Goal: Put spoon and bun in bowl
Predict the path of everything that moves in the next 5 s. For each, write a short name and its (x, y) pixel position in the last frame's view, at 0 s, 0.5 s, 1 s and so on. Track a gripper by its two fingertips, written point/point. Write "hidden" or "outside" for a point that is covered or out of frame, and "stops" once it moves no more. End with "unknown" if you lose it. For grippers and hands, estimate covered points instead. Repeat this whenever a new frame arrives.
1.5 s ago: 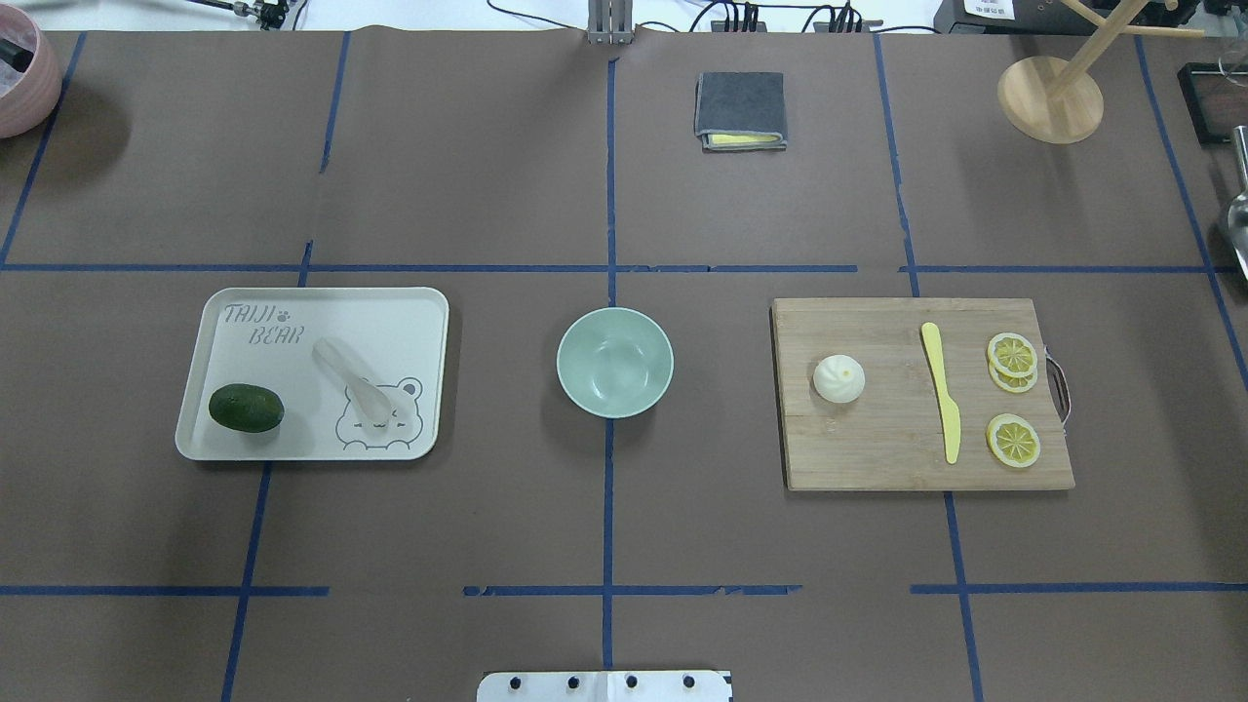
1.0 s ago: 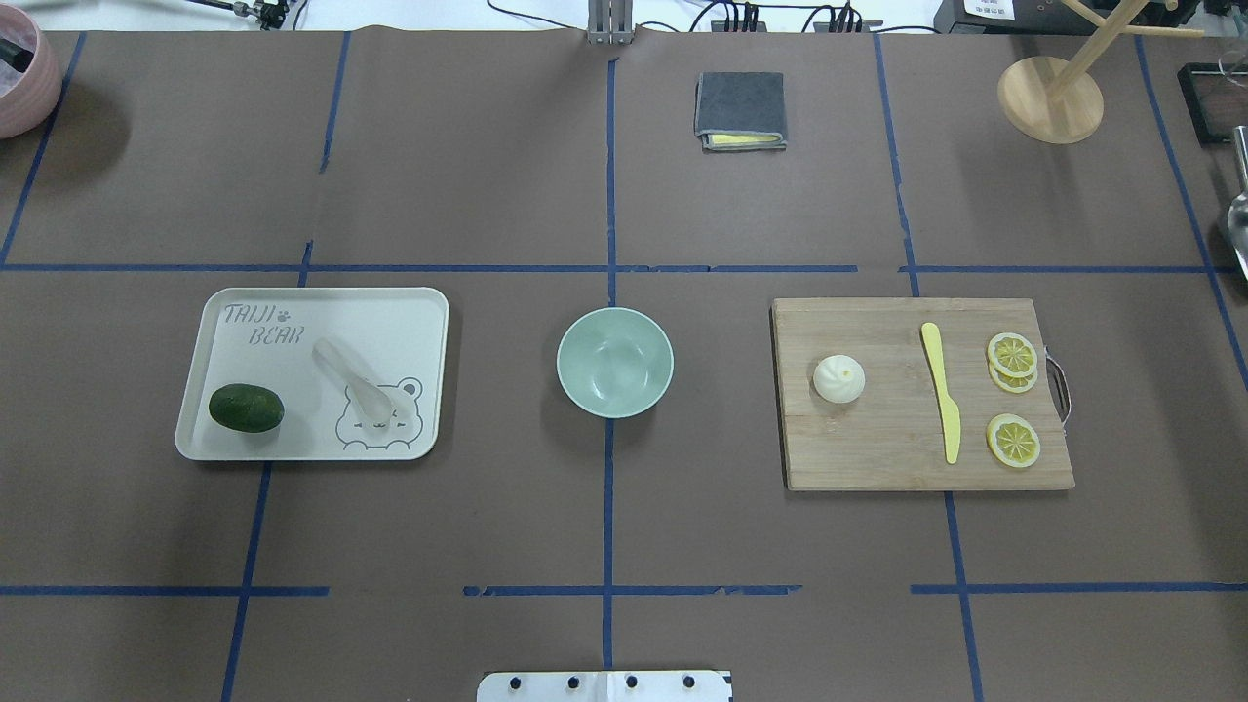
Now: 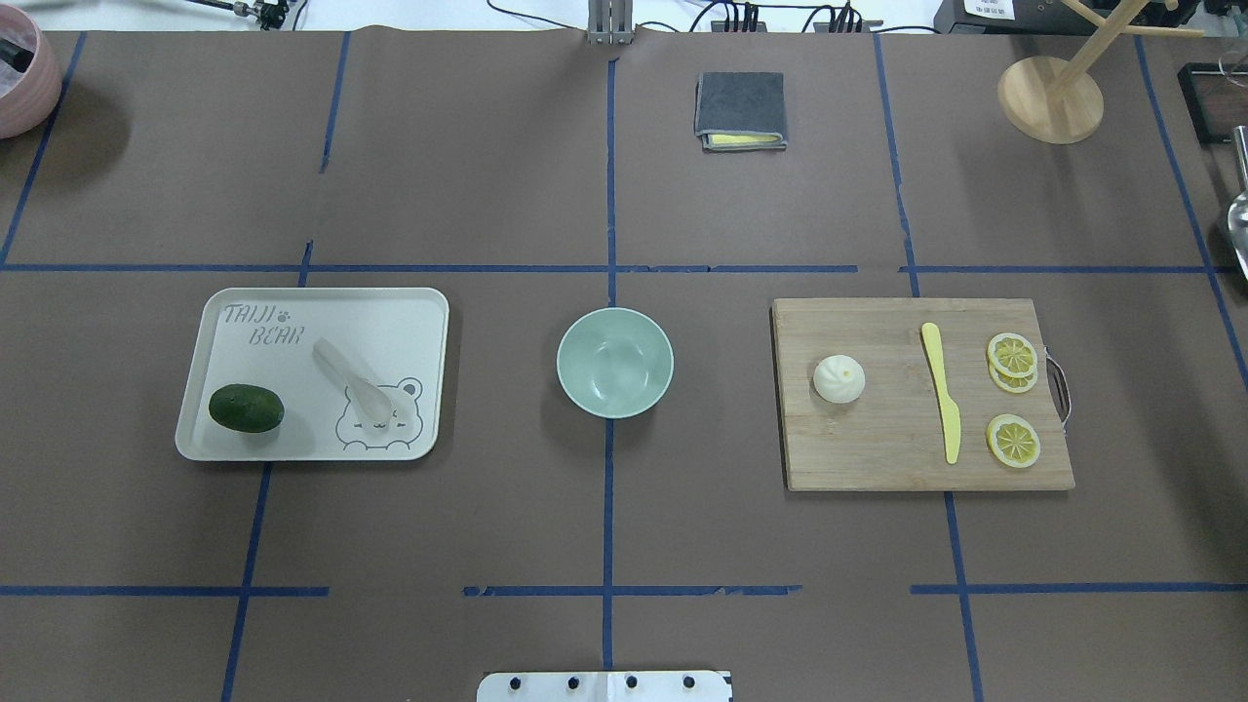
white spoon: (357, 382) (357, 382) (357, 382) (357, 382) (357, 382) (357, 382) (356, 382) (358, 381) (410, 362) (492, 335) (555, 335)
robot's left gripper: outside (2, 98)/(58, 142) (189, 176)/(252, 199) (301, 311)/(366, 290) (339, 358)/(383, 328) (325, 367)/(367, 341) (332, 363)/(361, 345) (348, 351)/(352, 349) (394, 329)/(398, 327) (473, 297)/(476, 294) (543, 308)/(546, 305)

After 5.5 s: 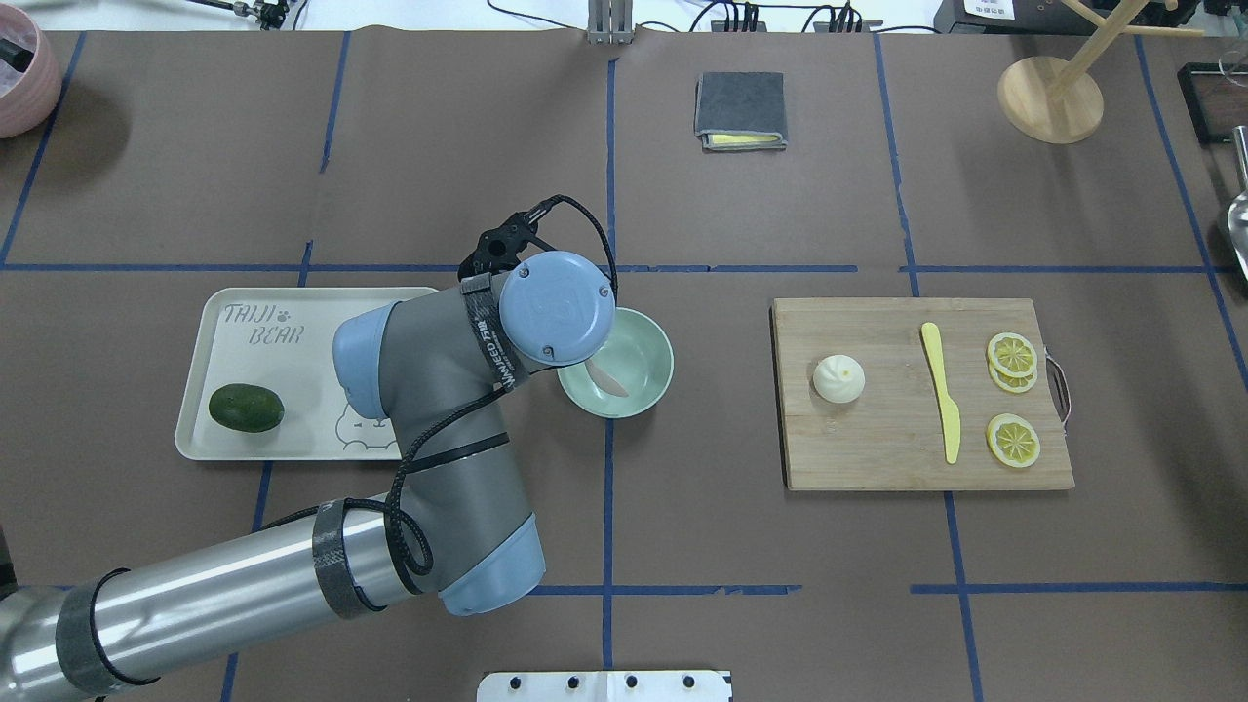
white bun: (839, 378) (839, 378) (839, 378) (839, 378) (839, 378) (839, 378) (839, 378) (839, 378) (839, 378) (835, 377) (807, 369)
robot's left gripper: (569, 327)/(573, 323) (556, 340)/(591, 310) (476, 331)/(556, 309) (289, 223)/(378, 241) outside/(42, 158) outside outside stops
robot's right gripper: outside outside outside (1163, 216)/(1229, 198) (998, 231)/(1069, 224) (912, 292)/(987, 284) (875, 346)/(949, 334) (815, 370)/(884, 356) (813, 378)/(872, 365) (828, 377)/(856, 371) (806, 362)/(813, 361)

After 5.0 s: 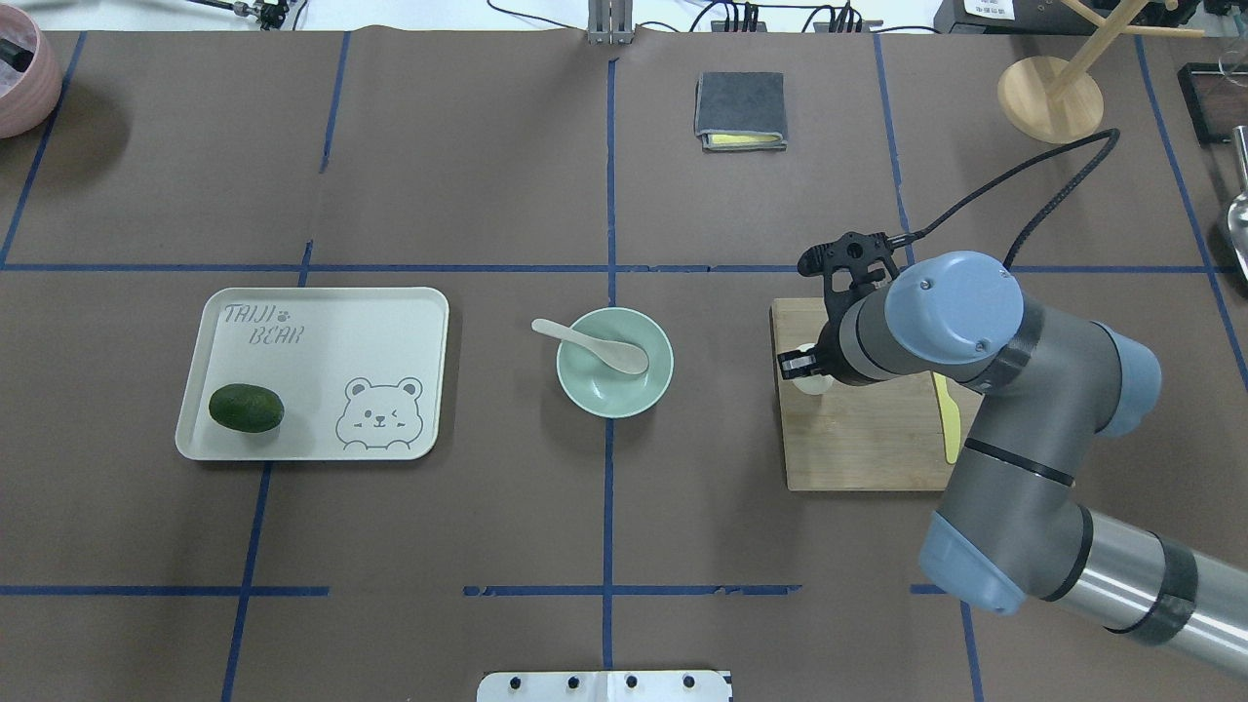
white bun: (813, 371) (681, 337) (640, 371) (618, 384) (610, 392) (608, 396) (610, 396) stops
robot's right gripper: (810, 364)/(817, 362) (682, 326)/(687, 325) (626, 341)/(635, 340) (602, 336)/(668, 331) (706, 268)/(784, 253) (989, 207)/(1058, 175) outside outside outside stops

